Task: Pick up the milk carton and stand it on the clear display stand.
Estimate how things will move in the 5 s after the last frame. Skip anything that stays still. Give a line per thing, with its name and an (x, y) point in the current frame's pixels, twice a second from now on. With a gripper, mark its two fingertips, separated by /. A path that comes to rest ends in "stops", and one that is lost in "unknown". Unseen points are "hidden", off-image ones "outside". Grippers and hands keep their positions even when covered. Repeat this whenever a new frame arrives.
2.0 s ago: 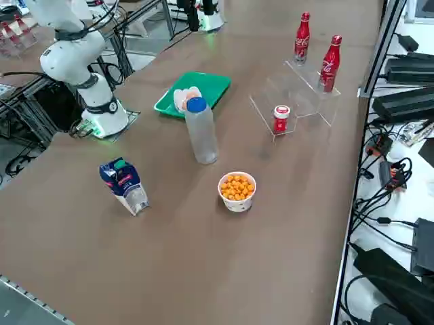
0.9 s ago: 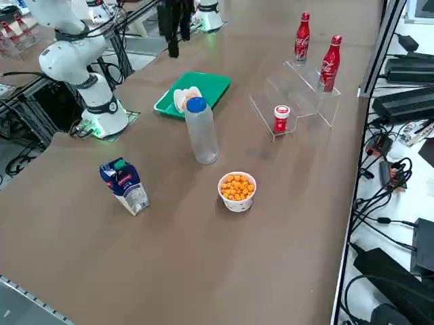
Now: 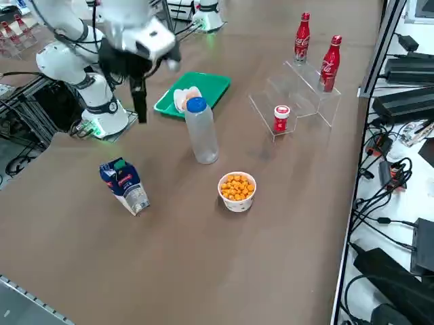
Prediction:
blue and white milk carton: (125, 187) (125, 187) (125, 187) (125, 187) (125, 187) (125, 187) (125, 187) (125, 187) (125, 187) (125, 188) (145, 166)
gripper: (143, 121)/(140, 98) (133, 141)/(127, 119) (126, 156)/(116, 137) (126, 166)/(114, 149) (126, 172)/(110, 157) (125, 175)/(108, 160) (124, 179)/(109, 166) (124, 180)/(111, 169) (125, 182)/(113, 170) (124, 181)/(113, 172) (120, 172)/(109, 161)

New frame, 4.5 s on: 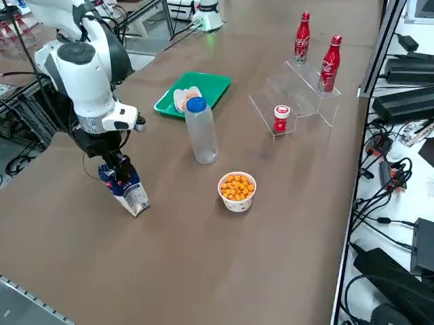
blue and white milk carton: (125, 188) (145, 166) (165, 144) (197, 124) (239, 104) (250, 91) (260, 79) (271, 66) (277, 65) (280, 66) (283, 68)
gripper: (124, 181)/(113, 172) (120, 172)/(109, 161) (154, 136)/(141, 126) (205, 106)/(194, 97) (241, 93)/(231, 82) (263, 72)/(255, 62) (272, 60)/(265, 50) (272, 57)/(268, 47) (278, 55)/(273, 46) (284, 62)/(278, 53) (286, 64)/(280, 55)

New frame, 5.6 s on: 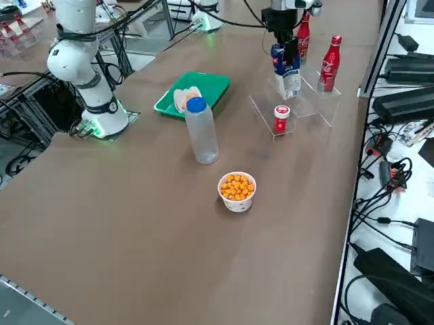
gripper: (289, 64)/(283, 55) (293, 63)/(285, 52) (299, 57)/(290, 46) (309, 49)/(299, 39) (311, 48)/(303, 38) (281, 40)/(278, 26) (237, 40)/(244, 25) (197, 41)/(210, 23) (188, 43)/(203, 26) (177, 40)/(193, 23) (180, 37)/(194, 21)

